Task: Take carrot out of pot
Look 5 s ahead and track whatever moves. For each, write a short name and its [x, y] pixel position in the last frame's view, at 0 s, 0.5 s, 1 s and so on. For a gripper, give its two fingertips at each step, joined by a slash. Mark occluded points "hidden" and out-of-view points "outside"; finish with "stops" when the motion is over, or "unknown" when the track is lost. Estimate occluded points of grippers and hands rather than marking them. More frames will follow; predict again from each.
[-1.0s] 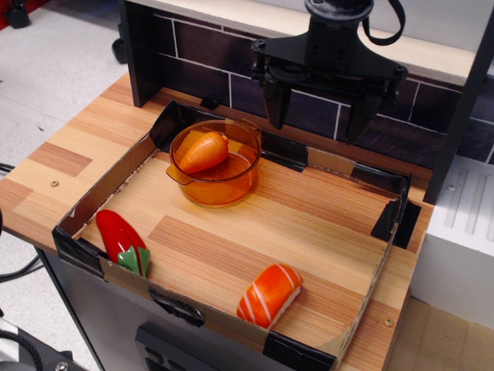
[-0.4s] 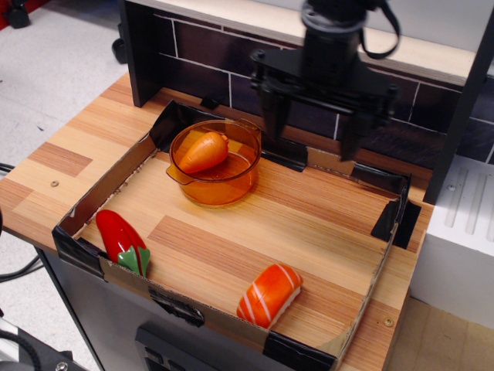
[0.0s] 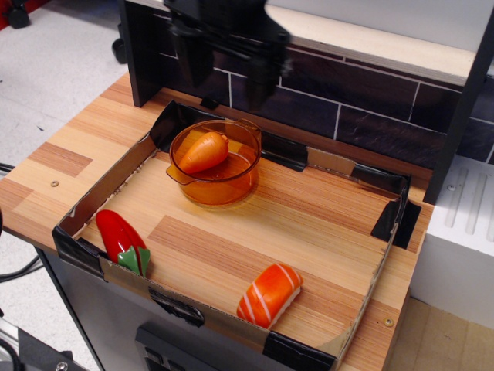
orange toy carrot: [205, 153] [205, 153] [205, 153] [205, 153] [208, 157] [209, 153] [208, 142] [221, 119] [294, 138] [305, 191] [305, 208]
black robot gripper: [198, 85]/[256, 107] [186, 98]/[233, 124] [194, 127]/[236, 153] [194, 138]/[234, 165] [194, 149]/[235, 175] [192, 152]/[230, 173] [193, 145]/[226, 162] [206, 124]/[241, 141] [278, 144]/[316, 163] [286, 194]/[324, 219] [279, 208]/[322, 241]

